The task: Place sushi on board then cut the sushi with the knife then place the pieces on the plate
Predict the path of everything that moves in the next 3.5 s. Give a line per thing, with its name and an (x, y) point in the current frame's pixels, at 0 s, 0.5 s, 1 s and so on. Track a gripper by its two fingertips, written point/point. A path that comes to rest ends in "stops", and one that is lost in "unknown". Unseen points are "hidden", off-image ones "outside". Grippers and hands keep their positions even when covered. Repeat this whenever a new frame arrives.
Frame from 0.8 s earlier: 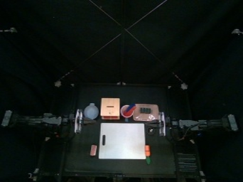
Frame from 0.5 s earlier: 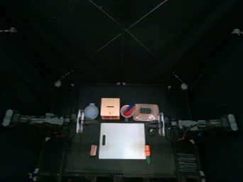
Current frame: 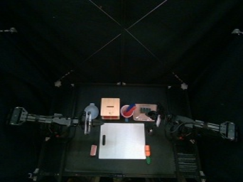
dark green sushi roll: (145, 111) (145, 111) (145, 111) (145, 111) (145, 111) (146, 110) (146, 113) (142, 122)
right gripper: (146, 114)/(146, 116) (146, 112)/(145, 115) (145, 110)/(144, 115) (145, 108)/(144, 114) (146, 109)/(145, 113) (146, 108)/(145, 113) (147, 111)/(145, 115) (143, 121)/(140, 124)

